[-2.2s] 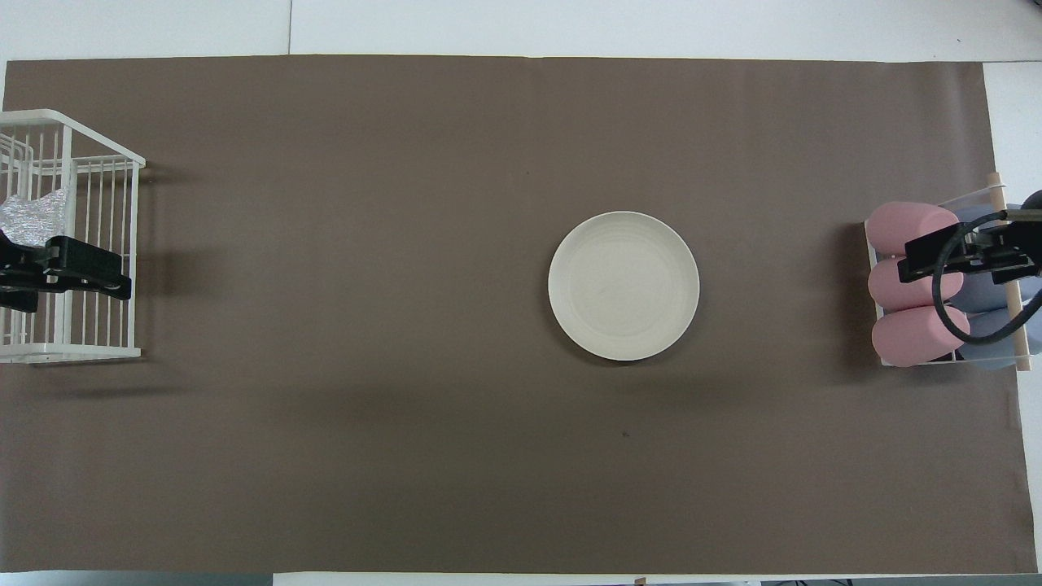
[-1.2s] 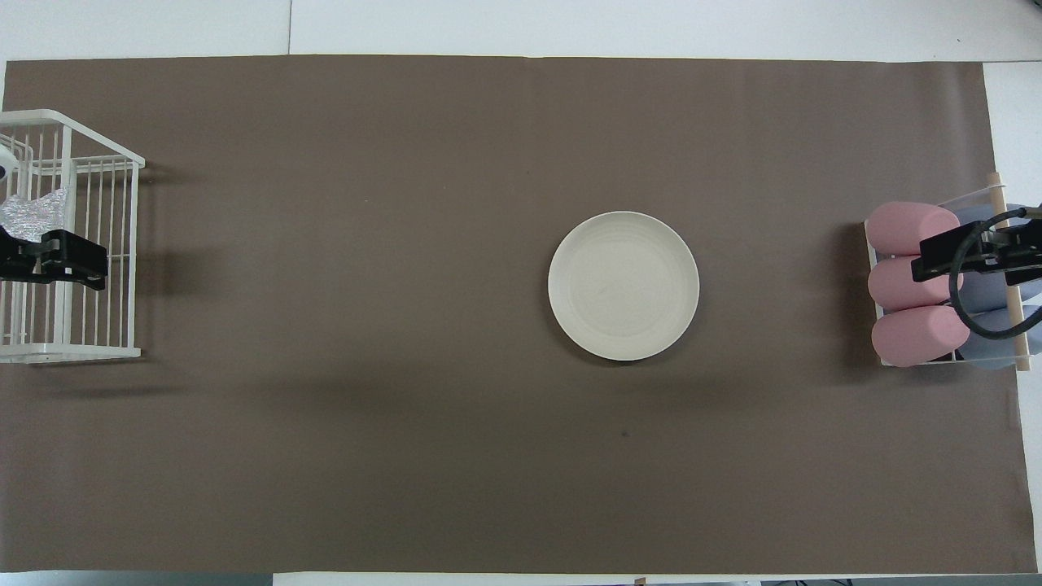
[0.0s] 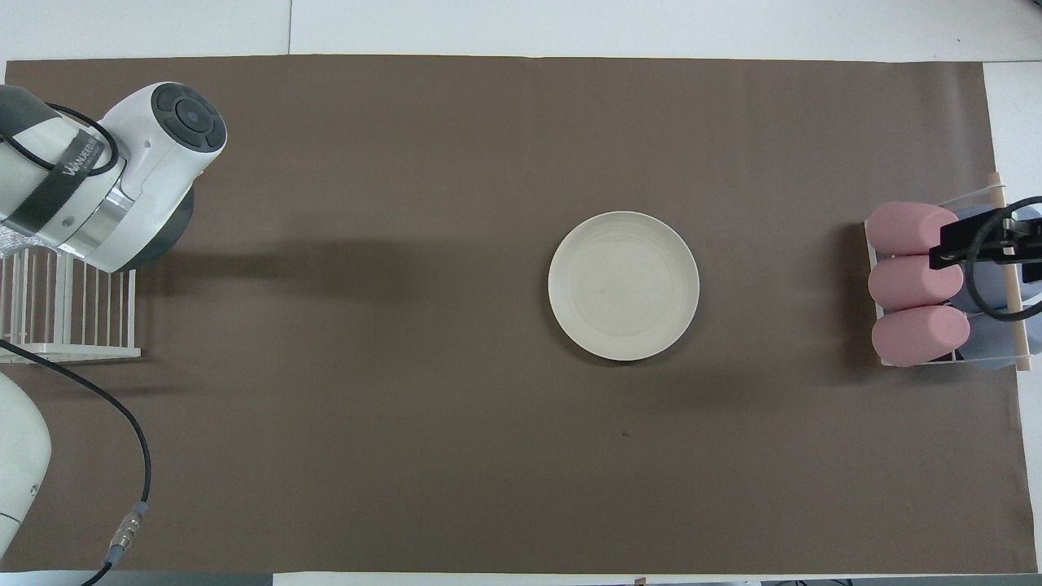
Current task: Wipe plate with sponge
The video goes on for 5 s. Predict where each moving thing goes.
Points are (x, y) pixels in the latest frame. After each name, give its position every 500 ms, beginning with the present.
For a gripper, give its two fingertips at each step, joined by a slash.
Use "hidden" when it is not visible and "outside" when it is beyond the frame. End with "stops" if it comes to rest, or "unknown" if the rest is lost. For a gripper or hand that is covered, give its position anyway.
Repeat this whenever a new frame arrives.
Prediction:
silver mesh sponge: (31, 223) (31, 223) (31, 223) (33, 229) (119, 263) (151, 269) (264, 283) (372, 355) (474, 436) (549, 472) (536, 457)
robot's left gripper: (89, 223)/(6, 194) (83, 216)/(6, 189) (48, 210)/(40, 207) (51, 208)/(45, 206) (109, 232)/(103, 232) (135, 240)/(132, 242) (241, 261)/(240, 264) (348, 329)/(349, 331) (455, 417)/(455, 417) (531, 454)/(530, 453) (515, 432)/(515, 432)
robot's right gripper: (1024, 271)/(936, 258) (985, 281)/(900, 243) (931, 293)/(860, 236) (906, 300)/(840, 236) (830, 324)/(782, 242) (708, 370)/(674, 280) (697, 377)/(661, 287) (659, 411)/(616, 322) (649, 425)/(604, 337) (628, 442)/(593, 349) (600, 498)/(575, 401)

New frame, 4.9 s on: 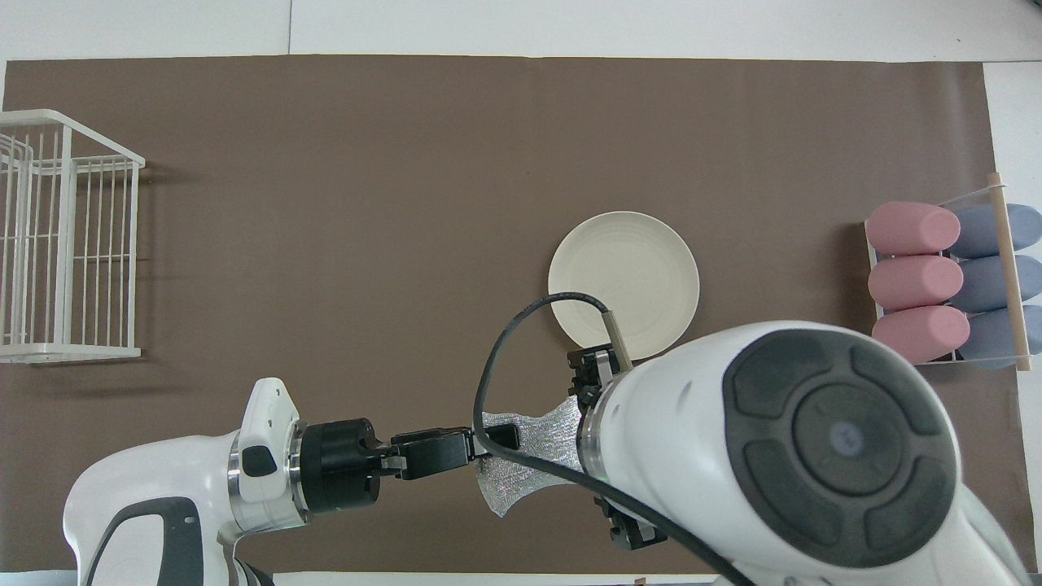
silver mesh sponge: (537, 457) (526, 456) (526, 459) (528, 461) (530, 464) (564, 405) (595, 334) (604, 299) (609, 296) (633, 288) (585, 306)
robot's left gripper: (516, 434)/(516, 433) (513, 430)/(513, 430) (513, 431)/(513, 430) (518, 439)/(518, 438) (518, 442)/(518, 441) (501, 441)/(501, 440) (488, 417)/(487, 423) (491, 409)/(482, 417) (471, 443)/(467, 446) (398, 455)/(392, 453) (362, 461)/(328, 452)
robot's right gripper: (606, 489)/(581, 393) (568, 501)/(546, 406) (557, 497)/(537, 408) (548, 469)/(539, 439) (545, 461)/(541, 448) (577, 404)/(573, 392) (580, 320)/(577, 311) (609, 294)/(606, 287) (620, 288)/(616, 281) (647, 278)/(643, 271) (593, 300)/(590, 293)

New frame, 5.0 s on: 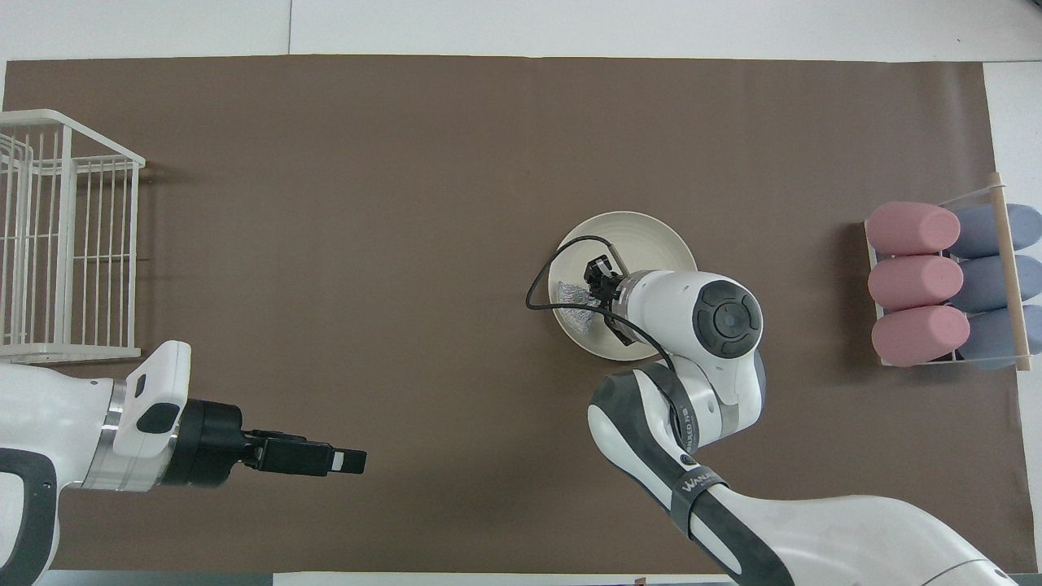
silver mesh sponge: (584, 306) (614, 297) (655, 281) (584, 306) (583, 309) (603, 332) (563, 386) (519, 416) (518, 418) (517, 417) (517, 409)
robot's left gripper: (361, 461)/(327, 452) (288, 451)/(233, 436) (242, 437)/(181, 424) (242, 435)/(180, 425) (242, 424)/(179, 420) (277, 411)/(223, 421) (346, 374)/(326, 401) (488, 375)/(457, 412) (518, 379)/(485, 416) (510, 404)/(503, 411) (507, 409)/(504, 412)
robot's right gripper: (593, 300)/(589, 293) (633, 279)/(629, 272) (665, 268)/(661, 261) (592, 295)/(588, 289) (592, 302)/(588, 295) (611, 329)/(606, 320) (591, 387)/(588, 375) (533, 412)/(530, 400) (534, 411)/(531, 398) (534, 411)/(531, 399) (546, 420)/(535, 375)

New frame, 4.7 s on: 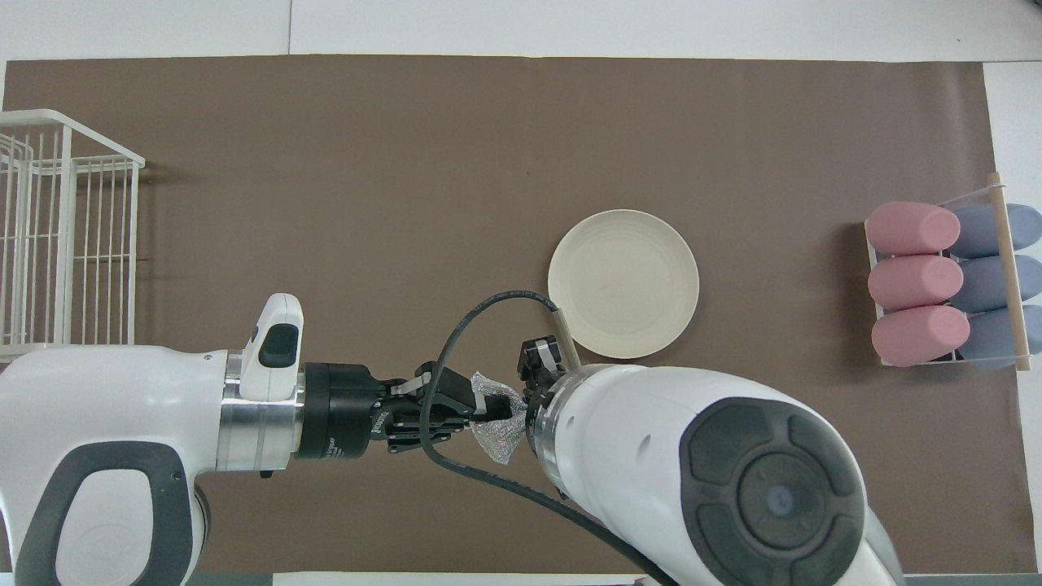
silver mesh sponge: (516, 417) (515, 402) (461, 406) (394, 411) (283, 405) (169, 367) hidden hidden hidden hidden (52, 257)
robot's left gripper: (507, 407)/(504, 411) (498, 406)/(496, 409) (458, 399)/(455, 401) (391, 407)/(386, 409) (280, 398)/(274, 399) (168, 357)/(162, 357) (77, 290)/(71, 290) (37, 251)/(31, 250) (41, 242)/(35, 241) (48, 240)/(24, 236) (79, 239)/outside
robot's right gripper: (533, 412)/(530, 399) (592, 408)/(564, 337) (731, 335)/(662, 284) (869, 283)/(790, 265) (961, 275)/(874, 280) (1022, 276)/(935, 277) (1008, 268)/(919, 269) (1031, 275)/(937, 274) (1031, 282)/(937, 281) (1027, 282)/(933, 282) (1017, 285)/(926, 287)

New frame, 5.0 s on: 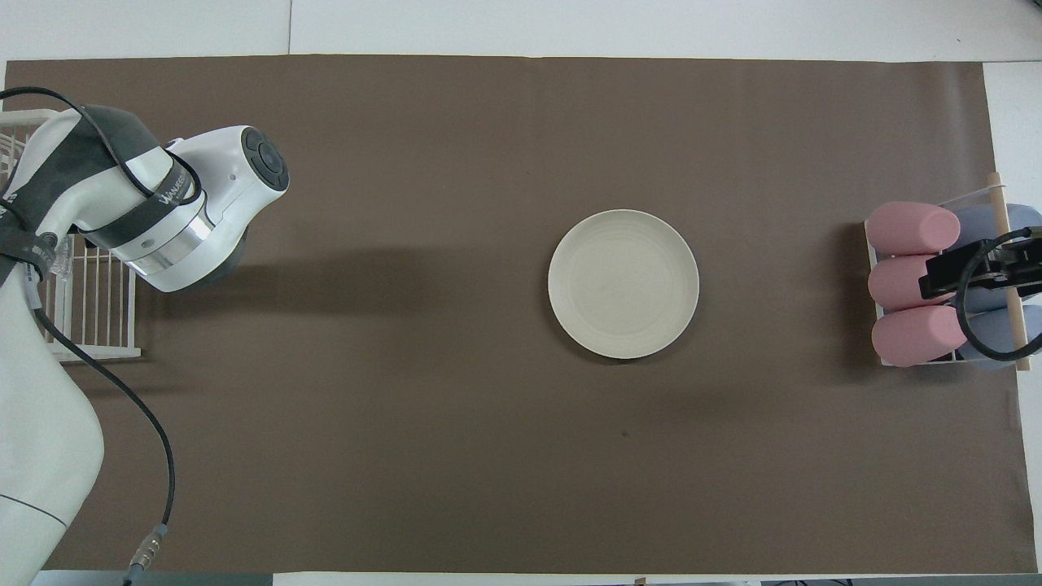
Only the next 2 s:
robot's left gripper: (79, 239)/outside (95, 243)/(15, 236) (83, 234)/outside (97, 248)/(2, 277) (122, 270)/(35, 300)

